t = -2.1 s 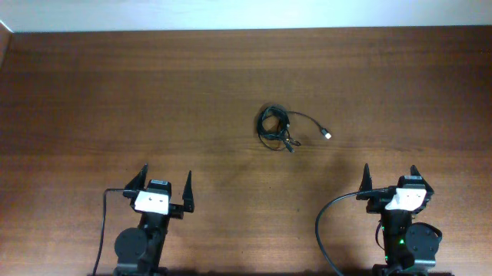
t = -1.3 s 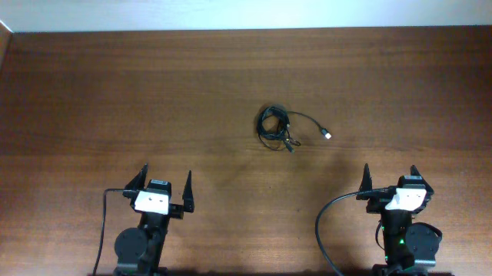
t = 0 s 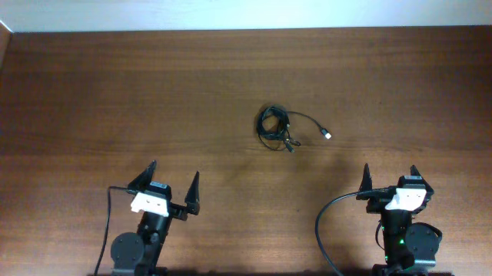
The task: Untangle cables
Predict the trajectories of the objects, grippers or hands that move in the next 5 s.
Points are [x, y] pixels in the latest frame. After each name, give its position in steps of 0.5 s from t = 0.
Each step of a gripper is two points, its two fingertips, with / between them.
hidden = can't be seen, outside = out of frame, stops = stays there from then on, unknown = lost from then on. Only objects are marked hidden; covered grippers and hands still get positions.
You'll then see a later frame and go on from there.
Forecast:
tangled black cables: [280, 127] [280, 127] [280, 127] [269, 132] [255, 145] [258, 154] [254, 153] [252, 157] [248, 161] [242, 164] [239, 165]
robot's left gripper: [156, 161]/[197, 172] [189, 101]/[223, 120] [249, 97]/[286, 103] [267, 115]/[271, 117] [217, 139]/[243, 136] [221, 145]/[241, 142] [232, 150]/[232, 150] [228, 156]/[229, 155] [228, 156]/[229, 155] [220, 173]/[221, 173] [215, 163]/[216, 163]

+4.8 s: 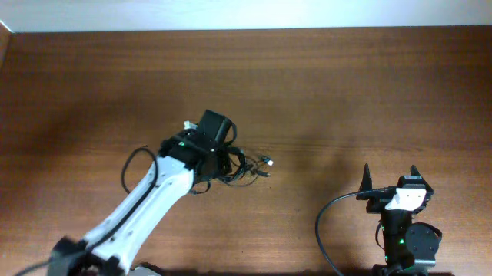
tangled black cables: [238, 166] [240, 164] [243, 162] [246, 159] [245, 159] [243, 149] [253, 154] [260, 152] [267, 149] [273, 147] [250, 149]
robot's left gripper: [214, 169]/[215, 169] [215, 163]/[216, 162] [222, 167]/[222, 166] [223, 164]/[223, 164] [221, 167]/[222, 166] [221, 163]/[222, 163] [229, 167]/[230, 166] [247, 144]/[247, 144] [253, 160]/[253, 159] [257, 159]/[257, 159] [237, 160]/[238, 154]
robot's right gripper: [367, 165]/[410, 167] [367, 165]/[410, 167] [367, 165]/[410, 167] [367, 165]/[410, 167] [367, 165]/[410, 167] [366, 163]/[403, 169] [323, 191]/[330, 186] [301, 188]/[304, 194] [262, 158]/[267, 158] [273, 164]/[273, 164] [270, 182]/[291, 191]

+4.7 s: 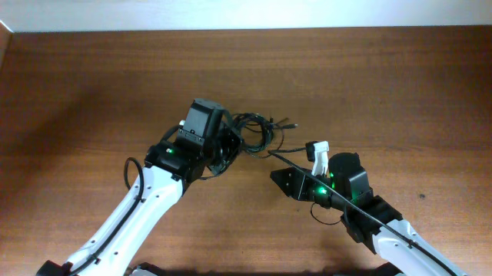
tangled black cables: [257, 133] [246, 159] [243, 159] [252, 156] [256, 158] [264, 146] [270, 147] [271, 161] [271, 161] [267, 125] [276, 129]
robot's left gripper: [248, 145]/[248, 145] [234, 164]/[237, 152] [224, 139]/[242, 150] [237, 156]/[237, 156] [243, 161]/[244, 161] [256, 150]/[256, 150] [271, 143]/[272, 142] [220, 149]/[251, 150] [266, 205]/[286, 179] [249, 133]/[249, 132] [264, 129]/[265, 129]
robot's right gripper: [273, 173]/[278, 174] [273, 187]/[285, 195] [283, 195]/[298, 205] [280, 201]/[290, 206] [266, 173]/[275, 177] [267, 169]/[267, 169] [278, 166]/[278, 166] [270, 192]/[289, 197] [348, 155]/[385, 175] [348, 170]/[379, 185] [301, 136]/[314, 138]

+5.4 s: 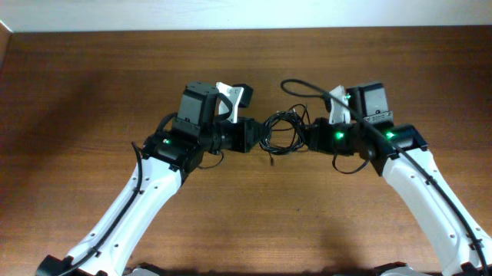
tangled black cables: [283, 133] [265, 132] [248, 132] [250, 135] [258, 140] [269, 148] [281, 155] [287, 160] [274, 149] [257, 141] [261, 146]
robot's left gripper: [267, 129]/[267, 129] [247, 132]/[247, 132] [228, 133]/[228, 133] [236, 137]/[236, 137] [228, 133]/[228, 133] [264, 141]/[264, 141] [267, 143]/[267, 143] [273, 146]/[273, 146] [257, 130]/[257, 130] [239, 155]/[239, 155] [211, 196]/[237, 184]
robot's right gripper: [300, 136]/[303, 137] [302, 113]/[302, 113] [295, 160]/[317, 171] [267, 137]/[275, 148] [294, 106]/[294, 106] [314, 137]/[342, 144] [319, 142]/[319, 142] [298, 145]/[306, 153] [300, 163]/[300, 163] [291, 168]/[314, 179] [307, 167]/[331, 178]

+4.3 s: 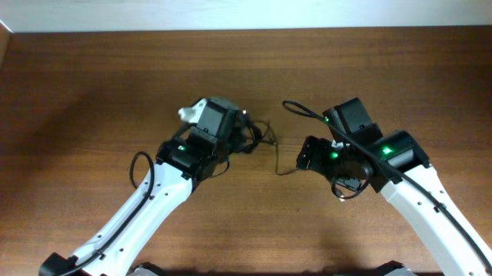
tangled black cables: [256, 139] [259, 144] [263, 150] [266, 155] [259, 151] [252, 148] [248, 141] [251, 129] [255, 135] [255, 142] [252, 141]
robot's left gripper: [231, 132]/[232, 132] [192, 195]/[220, 167] [227, 190]/[229, 189] [254, 173]/[254, 172] [252, 172]/[252, 171] [249, 169]/[249, 169] [243, 166]/[243, 165] [244, 125]/[244, 125] [250, 153]/[250, 152] [255, 160]/[255, 159] [252, 158]/[252, 157]
robot's right gripper: [299, 160]/[334, 175] [301, 169]/[324, 179] [308, 168]/[332, 179] [307, 181]/[320, 179] [247, 169]/[252, 167] [256, 165]/[261, 164] [242, 160]/[245, 159] [292, 176]/[299, 174] [260, 150]/[273, 148] [278, 146]/[298, 145] [266, 162]/[283, 166]

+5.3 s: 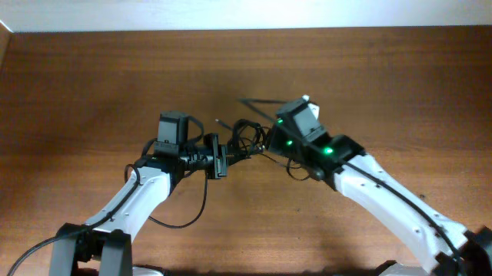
tangled black cables: [249, 139] [258, 143] [257, 141] [256, 140] [250, 144] [228, 165] [242, 143] [251, 130] [248, 131] [244, 135] [228, 140]
robot's left gripper: [250, 155]/[250, 155] [253, 160]/[253, 160] [250, 158]/[250, 158] [253, 158]/[253, 158] [255, 159]/[255, 159] [209, 186]/[209, 186] [236, 142]/[236, 142] [240, 138]/[240, 138] [245, 144]/[245, 144] [246, 147]/[246, 147] [199, 158]/[199, 158]
robot's right gripper: [268, 134]/[283, 140] [284, 148]/[301, 149] [266, 139]/[281, 139] [244, 131]/[259, 125] [309, 126]/[309, 126] [362, 144]/[380, 149] [305, 153]/[327, 152] [253, 151]/[267, 144] [244, 143]/[255, 137] [254, 134]/[254, 134] [309, 141]/[310, 141]

